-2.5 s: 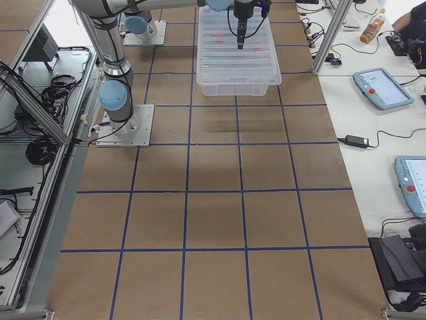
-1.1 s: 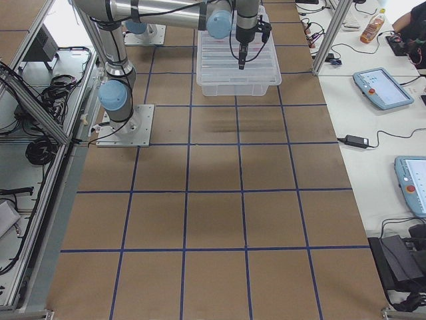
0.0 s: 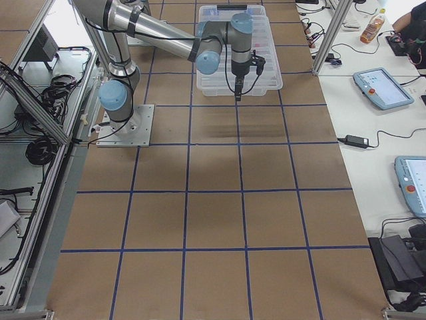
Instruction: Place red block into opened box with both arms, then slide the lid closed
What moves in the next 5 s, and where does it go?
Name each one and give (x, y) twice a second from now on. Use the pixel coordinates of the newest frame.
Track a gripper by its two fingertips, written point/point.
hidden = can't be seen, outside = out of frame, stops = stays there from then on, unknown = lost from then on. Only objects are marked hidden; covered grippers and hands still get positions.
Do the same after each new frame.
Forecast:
clear plastic box lid: (238, 48) (238, 57) (238, 63) stops
left gripper: (238, 101)/(238, 98) (238, 111)/(238, 108) (236, 111)/(236, 108) (234, 91)/(234, 89) (231, 72)/(231, 70) (229, 57)/(229, 55) (229, 56)/(229, 54) (231, 56)/(231, 54) stops

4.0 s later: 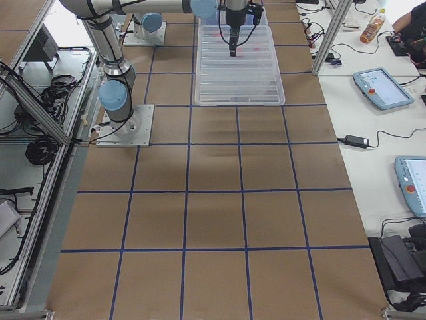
left gripper: (233, 56)/(233, 54) (233, 56)/(233, 54) (233, 57)/(233, 55) (233, 57)/(233, 55) (233, 57)/(233, 55) (234, 63)/(234, 61) (236, 70)/(236, 68) (235, 91)/(235, 88) (227, 119)/(227, 117) (226, 129)/(227, 126) (229, 128)/(230, 125)

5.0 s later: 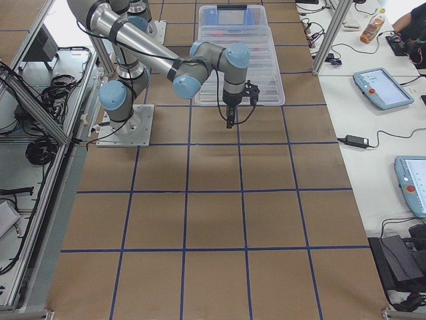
clear plastic box lid: (238, 63) (237, 55) (237, 48) (236, 40) stops
left gripper: (229, 128)/(230, 125) (231, 117)/(231, 115) (232, 107)/(233, 104) (234, 96)/(234, 93) (235, 94)/(235, 92) (235, 86)/(235, 84) (233, 66)/(233, 64) (233, 59)/(233, 57) stops

